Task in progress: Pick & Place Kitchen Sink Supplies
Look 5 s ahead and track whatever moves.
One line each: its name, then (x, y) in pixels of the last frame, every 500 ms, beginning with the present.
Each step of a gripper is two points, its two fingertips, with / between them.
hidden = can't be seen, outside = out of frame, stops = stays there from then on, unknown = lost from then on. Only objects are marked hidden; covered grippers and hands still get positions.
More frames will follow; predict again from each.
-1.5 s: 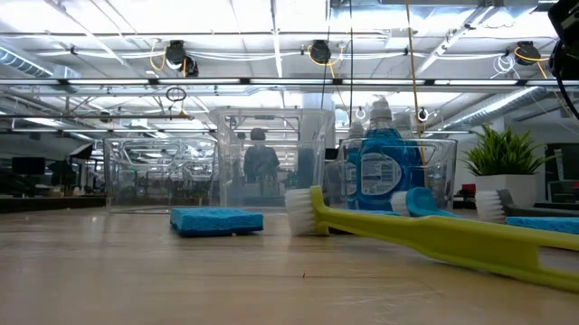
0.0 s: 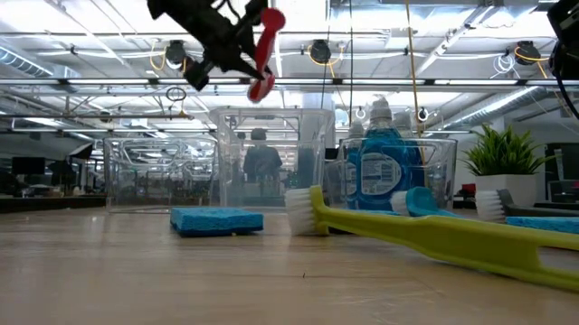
red dish brush: (266, 55) (265, 71) (264, 87) (264, 101) (265, 113) (263, 137) (272, 150) stops
tall clear plastic container: (272, 160) (272, 160) (272, 160) (272, 160) (272, 160) (280, 159) (291, 161) stops
robot's left gripper: (265, 77)/(268, 74) (260, 93)/(264, 90) (264, 114)/(269, 111) (262, 117)/(267, 114) (267, 118)/(273, 114) (275, 129)/(281, 124) (288, 125)/(293, 120) (273, 66)/(277, 59) (262, 6)/outside outside outside

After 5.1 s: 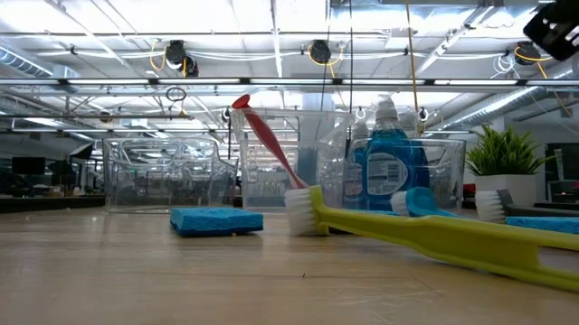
dark gray dish brush: (538, 211) (538, 211) (538, 211) (538, 211) (538, 211) (542, 210) (528, 175) hidden hidden hidden hidden
robot's left gripper: outside outside (135, 31)/(137, 25) (123, 43)/(123, 37) (117, 54)/(116, 48) (124, 85)/(123, 78) (121, 91)/(119, 85) stops
robot's right gripper: (550, 11)/(549, 13) (544, 87)/(537, 99) (523, 130)/(524, 151) (527, 174)/(540, 188) (524, 204)/(546, 213) (534, 219)/(549, 223) (537, 199)/(540, 200) (462, 79)/(462, 80) outside outside (314, 23)/(314, 25)

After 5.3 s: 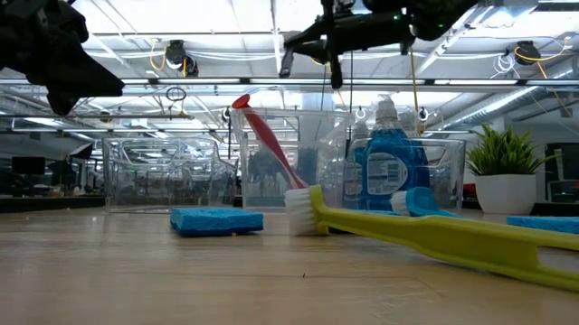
dark gray dish brush: (295, 52) (306, 61) (310, 85) (308, 98) (306, 111) (306, 116) (306, 117) (306, 113) (305, 107) (304, 114) (304, 124)
robot's left gripper: (124, 92)/(123, 86) (124, 93)/(123, 86) (124, 93)/(124, 85) (125, 89)/(125, 81) (125, 89)/(125, 81) (125, 89)/(125, 81) (125, 89)/(125, 81) (125, 89)/(125, 81) (125, 89)/(125, 81) (127, 82)/(127, 74) (128, 82)/(127, 74)
robot's right gripper: (288, 44)/(288, 45) (291, 59)/(291, 60) (292, 81)/(293, 82) (287, 101)/(288, 103) (288, 101)/(290, 108) (287, 98)/(292, 114) (285, 93)/(293, 115) (286, 88)/(293, 111) (283, 78)/(288, 102) (288, 93)/(294, 116) (289, 93)/(293, 114)

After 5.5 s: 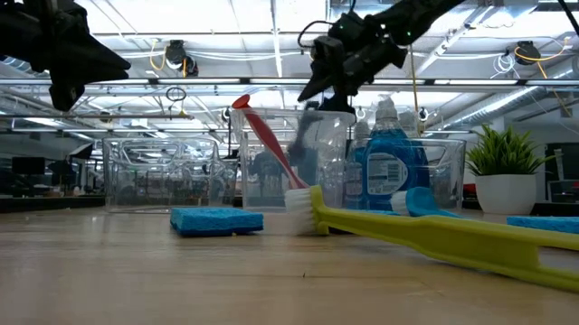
dark gray dish brush: (303, 135) (288, 183) stops
robot's right gripper: (301, 99)/(307, 118) (304, 71)/(304, 89) (327, 76)/(322, 87) (330, 96)/(323, 106) (331, 113)/(325, 118) (330, 115)/(328, 117) (325, 113)/(324, 114) (323, 107)/(322, 109) (317, 101)/(315, 107) (340, 22)/(338, 38) (419, 5)/(428, 35)

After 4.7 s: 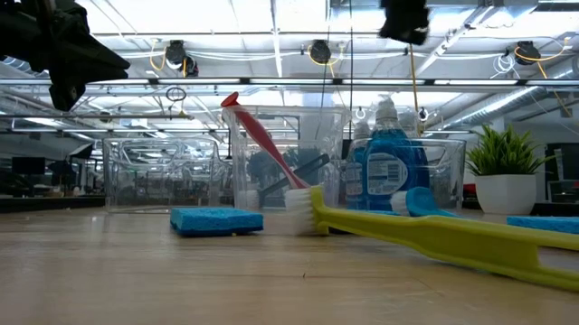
blue dish brush: (479, 221) (479, 221) (479, 221) (479, 221) (479, 221) (484, 222) (492, 224) (497, 224) (503, 222) (507, 221) (494, 220)
blue sponge: (550, 230) (550, 230) (550, 230) (550, 230) (550, 230) (550, 230) (550, 230) (554, 230) (559, 231) stops
robot's left gripper: (129, 75)/(129, 66) (129, 74)/(129, 66) (129, 74)/(128, 66) (120, 70)/(117, 61) stops
robot's right gripper: (383, 9)/(382, 33) (413, 42)/(431, 69) (427, 99)/(450, 127) (430, 105)/(452, 134) (417, 126)/(444, 148) (413, 164)/(444, 181) (429, 218)/(464, 229) (457, 227)/(491, 232) (445, 225)/(477, 231) (438, 224)/(467, 230) (432, 222)/(448, 226)

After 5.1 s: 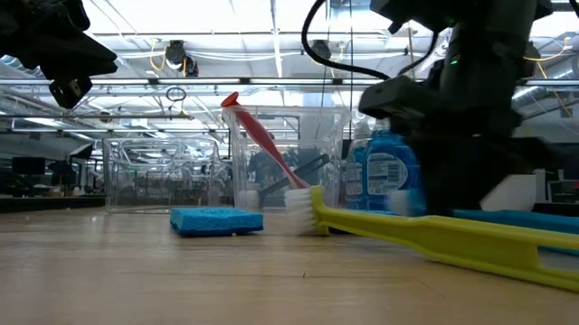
blue dish brush: (490, 219) (462, 108) hidden hidden hidden hidden (283, 106) (284, 125) (278, 155) (273, 175) (273, 178)
robot's left gripper: (118, 68)/(115, 59) (120, 63)/(116, 54) (120, 60)/(117, 50) (120, 60)/(117, 50) (123, 50)/(120, 39) (130, 53)/(127, 43) stops
robot's right gripper: (426, 221)/(435, 223) (395, 151)/(397, 152) outside outside outside (287, 33)/(288, 34) (270, 94)/(271, 95) (272, 111)/(272, 112) (268, 99)/(273, 108) outside outside

